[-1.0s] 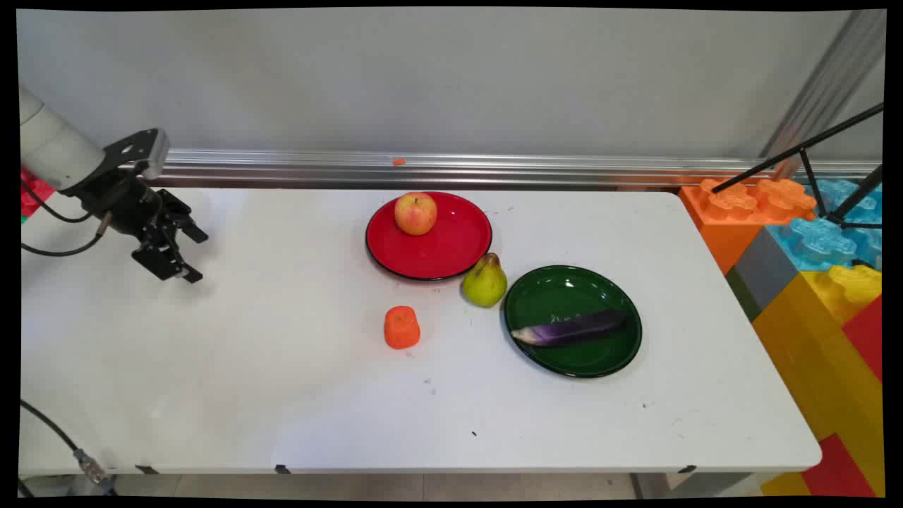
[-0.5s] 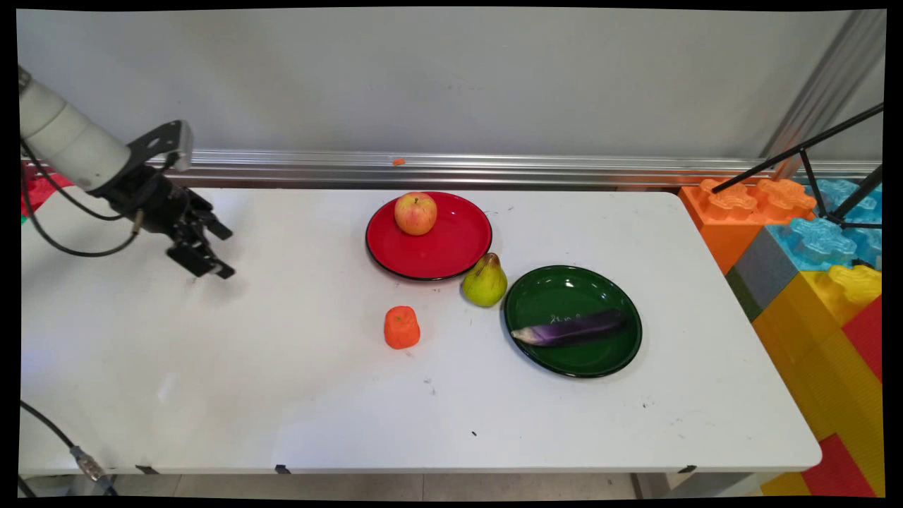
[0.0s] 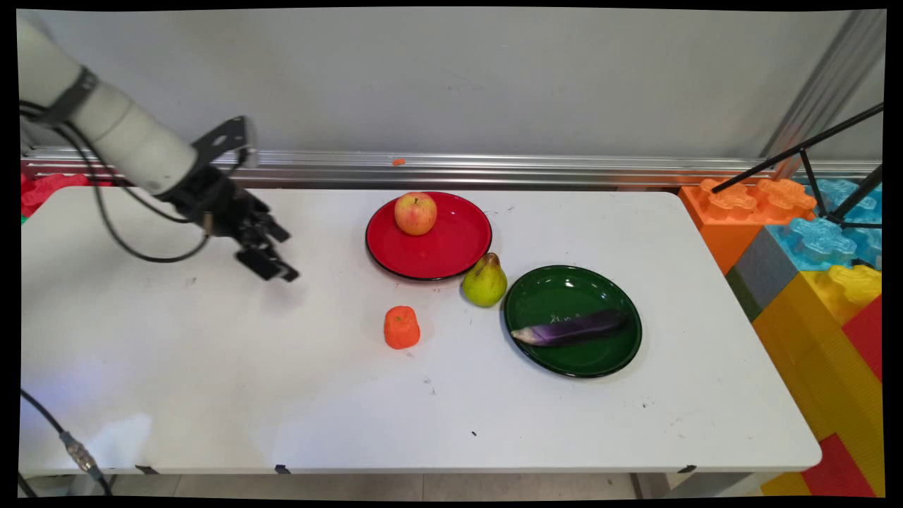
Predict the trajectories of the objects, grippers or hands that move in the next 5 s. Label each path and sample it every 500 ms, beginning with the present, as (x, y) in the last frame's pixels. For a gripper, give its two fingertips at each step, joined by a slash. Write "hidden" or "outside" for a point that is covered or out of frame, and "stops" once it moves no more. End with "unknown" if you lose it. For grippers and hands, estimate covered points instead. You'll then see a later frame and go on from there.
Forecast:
black robot gripper: (295, 277)/(286, 236) (391, 277)/(377, 236) (483, 279)/(460, 241) (542, 291)/(522, 259) (562, 314)/(545, 282) (579, 337)/(565, 304) (590, 346)/(577, 314) (598, 347)/(586, 316) (595, 341)/(586, 319) (592, 334)/(587, 319) (592, 320)/(586, 305)

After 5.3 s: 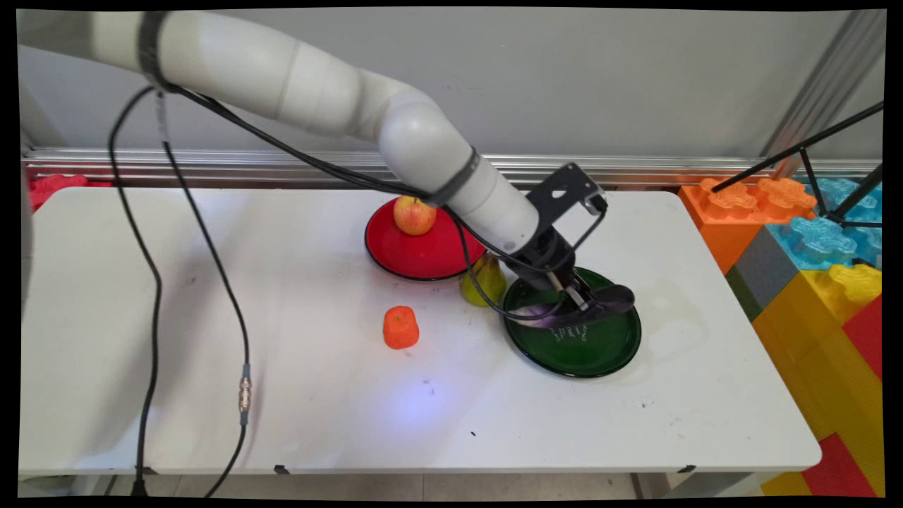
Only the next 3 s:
purple eggplant: (571, 309) (535, 322) (483, 350) (455, 368) (455, 376) (457, 382) (454, 387)
black robot gripper: (591, 310)/(586, 296) (555, 325)/(550, 310) (504, 356)/(501, 339) (473, 374)/(471, 357) (471, 382)/(469, 365) (470, 390)/(470, 368) (470, 402)/(470, 360)

